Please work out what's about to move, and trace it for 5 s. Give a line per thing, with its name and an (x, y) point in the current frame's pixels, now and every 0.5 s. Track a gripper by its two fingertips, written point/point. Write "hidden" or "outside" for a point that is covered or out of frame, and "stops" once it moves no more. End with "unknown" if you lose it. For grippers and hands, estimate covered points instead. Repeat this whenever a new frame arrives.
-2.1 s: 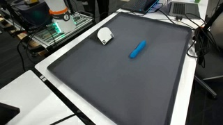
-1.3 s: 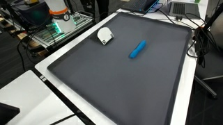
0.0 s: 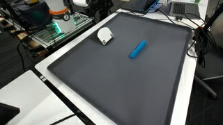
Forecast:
white dough scraper: (105, 35) (105, 35) (105, 35) (105, 35) (105, 35) (105, 35) (105, 35) (107, 35) (108, 33) (114, 23) (121, 11)
gripper: (97, 20)/(110, 13) (99, 19)/(112, 15) (99, 23)/(111, 21) (100, 26)/(111, 25) (100, 29)/(111, 28) (101, 30)/(110, 30) (103, 31)/(109, 31) (106, 31)/(107, 31) (109, 30)/(109, 30) (114, 19)/(115, 19) (119, 6)/(119, 6)

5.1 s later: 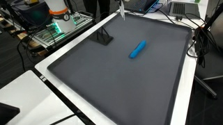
white dough scraper: (122, 10) (131, 9) (135, 10) (139, 12) (144, 18) (146, 26) (147, 31) (148, 34) (148, 36) stops
gripper: (120, 5)/(121, 5) (130, 5)/(131, 5) (132, 7)/(133, 7) (136, 8)/(136, 8) (142, 16)/(142, 15) (143, 24)/(143, 24) (144, 29)/(144, 29) (144, 32)/(144, 32) (145, 33)/(145, 33) (144, 34)/(145, 33) (143, 34)/(144, 34)

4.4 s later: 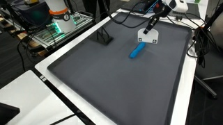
white dough scraper: (148, 36) (148, 37) (147, 37) (146, 38) (145, 38) (142, 38) (139, 37) (142, 36) (142, 36) (142, 37) (144, 36)
gripper: (145, 34)/(145, 33) (144, 34)/(144, 34) (144, 35)/(144, 34) (144, 36)/(144, 35) (142, 36)/(142, 36) (139, 36)/(139, 36) (136, 35)/(137, 35) (139, 33)/(139, 32) stops

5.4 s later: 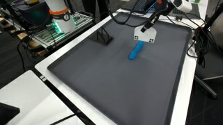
white dough scraper: (145, 34) (145, 36) (144, 38) (144, 40) (143, 41) (141, 41) (139, 41) (136, 41) (134, 40) (134, 39) (135, 37)
gripper: (142, 32)/(142, 31) (140, 35)/(140, 34) (140, 36)/(140, 36) (141, 37)/(141, 37) (139, 38)/(140, 38) (138, 39)/(138, 38) (137, 39)/(137, 39) (133, 38)/(133, 38) (131, 38)/(131, 37) (132, 36)/(132, 35) (133, 32)/(133, 32)

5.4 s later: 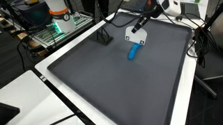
white dough scraper: (136, 35) (136, 38) (136, 39) (137, 41) (138, 42) (137, 43) (136, 44) (135, 44) (133, 44) (131, 43) (131, 40)
gripper: (133, 32)/(133, 32) (133, 35)/(133, 35) (133, 36)/(133, 36) (134, 38)/(134, 37) (135, 39)/(135, 39) (134, 40)/(135, 40) (134, 41)/(134, 40) (132, 41)/(133, 41) (130, 41)/(130, 41) (128, 40)/(129, 40) (126, 38)/(127, 38)

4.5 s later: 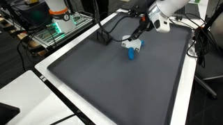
white dough scraper: (131, 43) (131, 40) (131, 37) (132, 36) (134, 39) (134, 43) (135, 45) (135, 46) (135, 47) (134, 47) (134, 48)
gripper: (129, 41)/(129, 40) (126, 38)/(127, 38) (127, 34)/(128, 34) (129, 33)/(129, 33) (131, 36)/(131, 36) (131, 40)/(131, 40) (131, 42)/(131, 42) (132, 43)/(132, 43) (132, 44)/(132, 44) (131, 45)/(131, 44) (130, 46)/(130, 45)

